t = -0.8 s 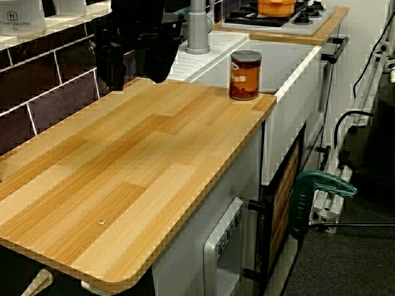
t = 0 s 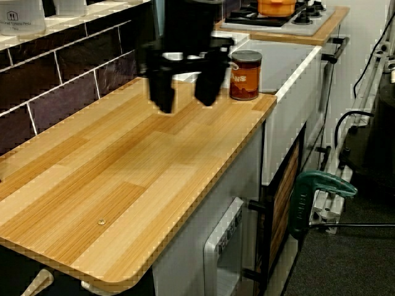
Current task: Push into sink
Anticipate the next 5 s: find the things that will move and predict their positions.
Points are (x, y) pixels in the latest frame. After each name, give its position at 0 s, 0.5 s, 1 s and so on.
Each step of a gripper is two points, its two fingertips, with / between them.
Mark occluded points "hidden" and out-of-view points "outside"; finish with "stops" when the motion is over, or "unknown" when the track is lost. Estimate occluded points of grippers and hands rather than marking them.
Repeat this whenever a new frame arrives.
black robot gripper: (166, 112)/(207, 105) (212, 88)/(252, 90) (222, 80)/(261, 82) (232, 73)/(270, 74) (232, 75)/(269, 76) (229, 78)/(266, 78) (225, 70)/(260, 70) (221, 62)/(255, 61) (217, 54)/(249, 53) stops

